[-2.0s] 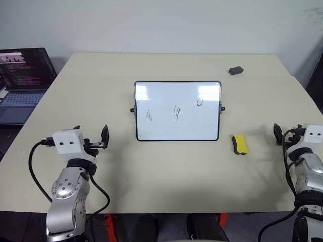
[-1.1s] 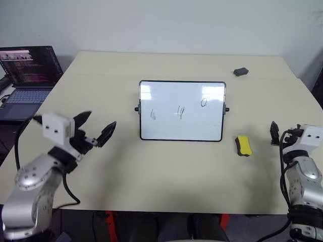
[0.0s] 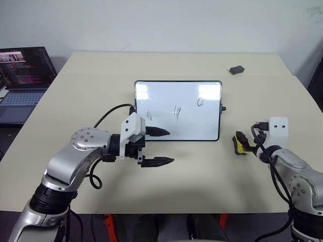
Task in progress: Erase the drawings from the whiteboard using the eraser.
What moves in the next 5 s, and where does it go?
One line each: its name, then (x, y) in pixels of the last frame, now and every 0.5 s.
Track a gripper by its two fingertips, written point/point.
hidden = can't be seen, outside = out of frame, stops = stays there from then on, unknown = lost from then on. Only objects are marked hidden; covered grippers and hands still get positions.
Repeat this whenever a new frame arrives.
yellow and black eraser: (240, 144) (240, 144) (240, 144) (240, 144) (227, 143) (193, 127) (157, 107) (154, 109) (155, 116) (154, 105) (165, 117)
left gripper: (170, 134)/(175, 160) (170, 136)/(175, 162) (170, 136)/(175, 162) (168, 137)/(173, 162) (149, 125)/(161, 144) (123, 125)/(139, 140) (116, 124)/(131, 140) (119, 126)/(132, 142) (116, 128)/(130, 145) (116, 130)/(129, 146) (121, 129)/(134, 145)
right gripper: (237, 132)/(260, 130) (230, 137)/(252, 135) (230, 140)/(249, 138) (232, 140)/(246, 139) (216, 139)/(230, 137) (182, 127)/(193, 120) (152, 111)/(157, 100) (151, 114)/(155, 104) (151, 121)/(154, 110) (150, 110)/(155, 100) (159, 120)/(166, 111)

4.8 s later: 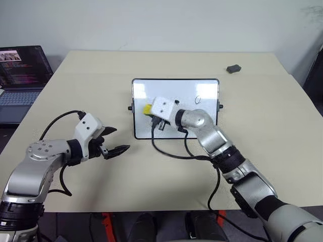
yellow and black eraser: (153, 111) (184, 127) (207, 134) (192, 108) (180, 111) (178, 114) (176, 118) (191, 122) (210, 136) (217, 130) (211, 108)
left gripper: (117, 130)/(130, 146) (127, 128)/(140, 144) (135, 126)/(148, 142) (137, 119)/(150, 136) (141, 114)/(154, 132) (141, 116)/(154, 133) (141, 118)/(154, 135) (139, 124)/(153, 139) (139, 126)/(154, 141) (150, 118)/(164, 134) (159, 112)/(171, 130)
right gripper: (148, 115)/(154, 105) (175, 126)/(185, 120) (195, 130)/(208, 127) (182, 106)/(193, 102) (174, 112)/(183, 104) (171, 115)/(180, 108) (169, 118)/(178, 111) (181, 121)/(193, 116) (198, 133)/(211, 130) (206, 126)/(219, 123) (202, 104)/(215, 102)

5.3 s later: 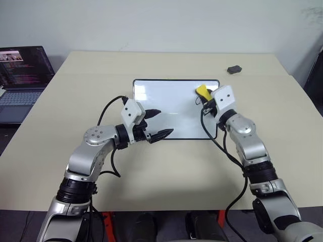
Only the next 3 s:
yellow and black eraser: (204, 95) (195, 111) (209, 107) (220, 113) (234, 131) (236, 137) (239, 143)
left gripper: (161, 111)/(174, 129) (160, 112)/(173, 130) (162, 115)/(174, 133) (164, 118)/(176, 137) (170, 123)/(179, 144) (179, 131)/(184, 154) (188, 139)/(190, 164)
right gripper: (197, 93)/(208, 89) (189, 110)/(199, 105) (201, 104)/(213, 102) (211, 108)/(224, 107) (224, 124)/(238, 125) (227, 132)/(241, 132) (230, 140)/(244, 139)

